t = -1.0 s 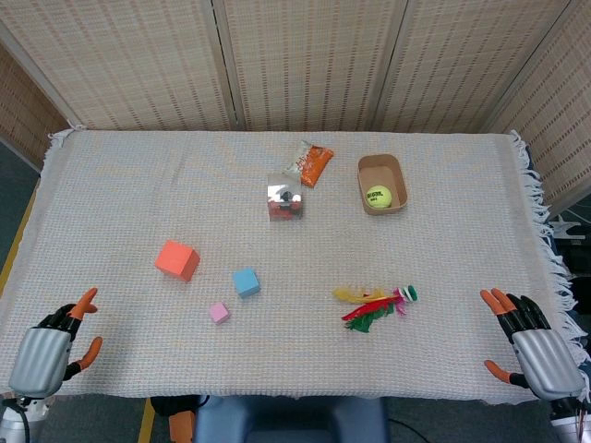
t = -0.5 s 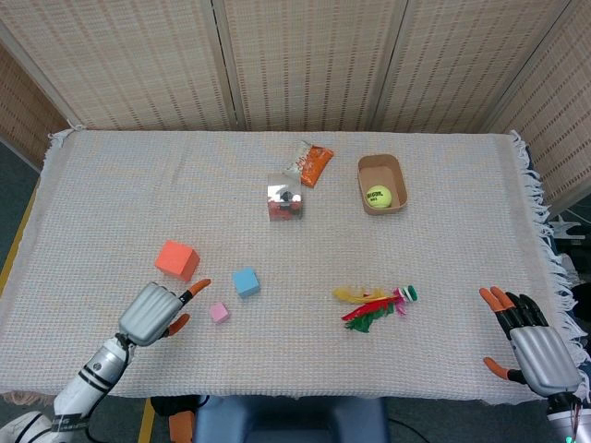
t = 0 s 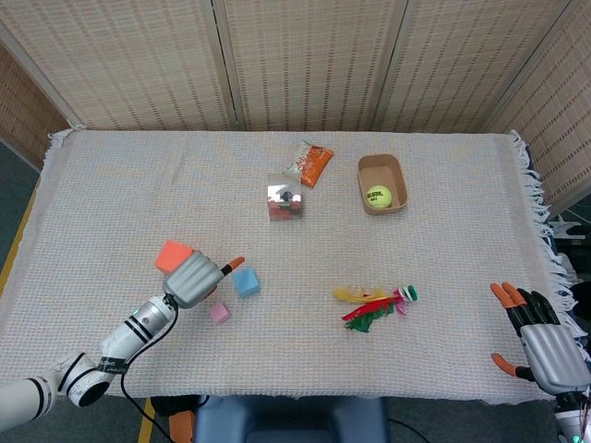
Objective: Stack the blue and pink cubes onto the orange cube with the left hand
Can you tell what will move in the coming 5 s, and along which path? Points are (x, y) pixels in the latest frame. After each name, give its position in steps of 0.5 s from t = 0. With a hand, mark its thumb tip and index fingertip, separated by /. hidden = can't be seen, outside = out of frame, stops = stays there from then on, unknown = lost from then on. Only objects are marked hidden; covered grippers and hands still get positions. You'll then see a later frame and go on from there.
blue cube: (247, 282) (247, 282) (247, 282) (246, 285) (238, 284) (186, 258) (163, 258) (171, 256) stops
left robot hand: (216, 287)/(244, 258) (226, 293)/(254, 264) (235, 293)/(260, 267) (236, 296)/(256, 278) (224, 294)/(244, 269) (172, 268)/(186, 237) (152, 269)/(163, 236) (160, 265)/(171, 234) (159, 263)/(169, 232) (161, 264)/(171, 233) (162, 270)/(177, 233)

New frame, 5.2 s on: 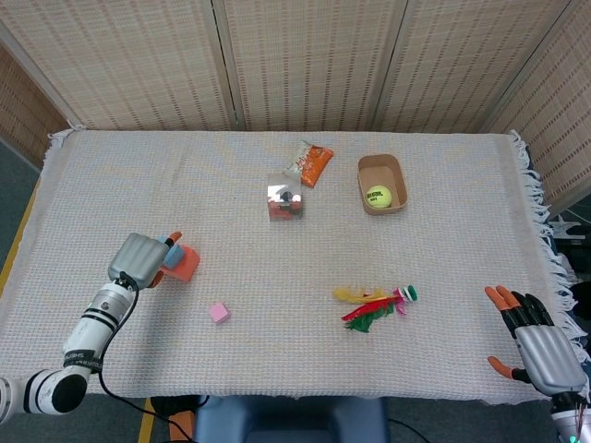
pink cube: (219, 313) (219, 313) (219, 313) (220, 314) (221, 314) (223, 315) (184, 304) (143, 275) (154, 255) (164, 247) (166, 248)
left robot hand: (163, 272)/(180, 234) (172, 324)/(194, 286) (196, 325)/(217, 299) (207, 323)/(227, 303) (211, 322)/(229, 302) (214, 323)/(232, 307) (177, 313)/(189, 289) (138, 285)/(147, 258) (149, 264)/(159, 236) (161, 257)/(173, 230) (161, 257)/(174, 230)

